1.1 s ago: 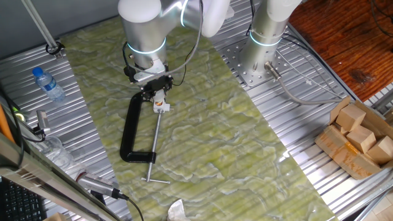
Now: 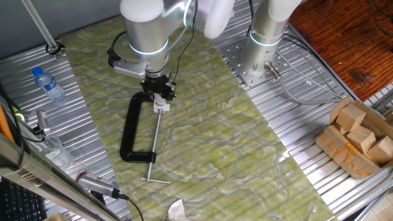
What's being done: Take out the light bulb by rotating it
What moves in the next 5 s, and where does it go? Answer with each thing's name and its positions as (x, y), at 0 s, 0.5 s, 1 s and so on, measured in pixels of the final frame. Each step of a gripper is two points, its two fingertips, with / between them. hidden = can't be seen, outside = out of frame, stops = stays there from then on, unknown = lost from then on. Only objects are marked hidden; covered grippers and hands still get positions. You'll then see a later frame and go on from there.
white light bulb: (159, 98) (160, 101) (160, 103) (160, 103) (160, 103) (161, 104) (162, 105) (163, 108) (163, 111) stops
robot gripper: (154, 96)/(165, 100) (155, 98)/(165, 104) (155, 99)/(166, 106) (155, 100)/(165, 107) (155, 100)/(166, 106) (156, 100)/(166, 107) (157, 101)/(167, 108) (158, 104)/(168, 110) (158, 106)/(169, 113) stops

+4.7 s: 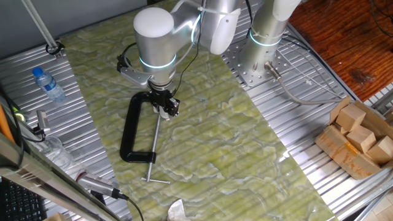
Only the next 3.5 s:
white light bulb: (164, 112) (164, 112) (164, 112) (164, 112) (164, 112) (164, 112) (168, 109) (198, 112)

